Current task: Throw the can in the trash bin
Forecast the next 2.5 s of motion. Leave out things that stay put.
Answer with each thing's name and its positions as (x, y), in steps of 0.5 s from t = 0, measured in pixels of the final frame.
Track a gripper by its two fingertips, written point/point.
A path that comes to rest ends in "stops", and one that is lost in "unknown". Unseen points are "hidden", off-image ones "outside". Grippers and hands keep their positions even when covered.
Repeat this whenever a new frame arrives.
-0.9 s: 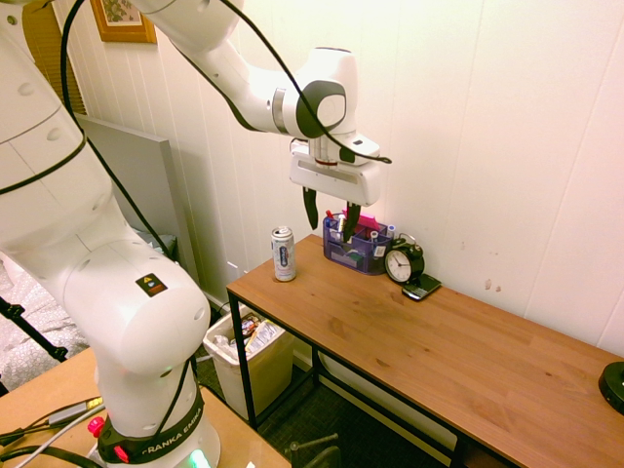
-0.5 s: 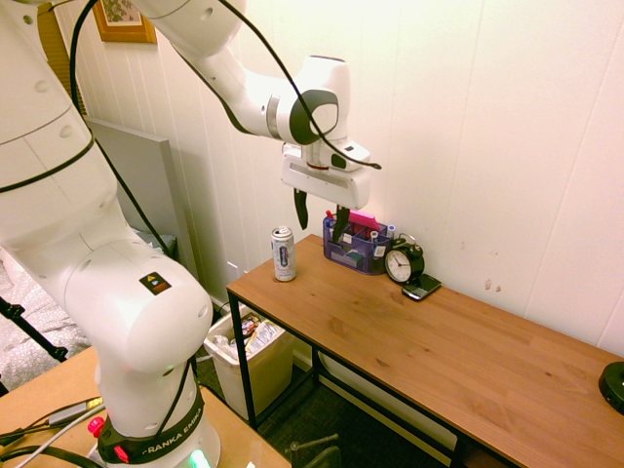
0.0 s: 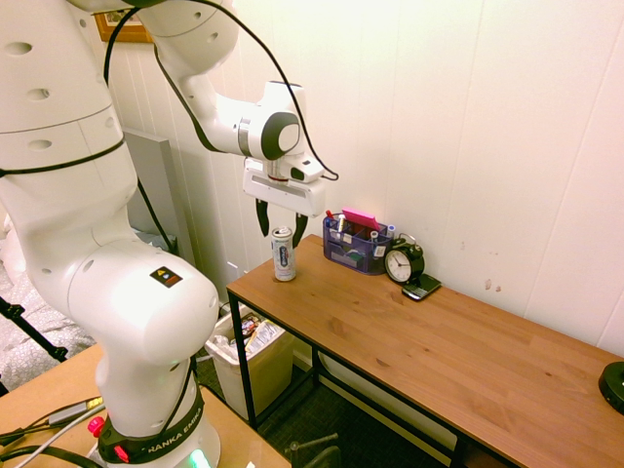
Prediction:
silver drink can: (284, 254) (284, 254) (284, 254) (286, 250) (256, 228) (225, 233)
gripper: (293, 245)/(266, 234) (291, 244)/(268, 236) (298, 250)/(275, 242) (293, 250)/(279, 246) (256, 228)/(245, 225) (225, 233)/(216, 231)

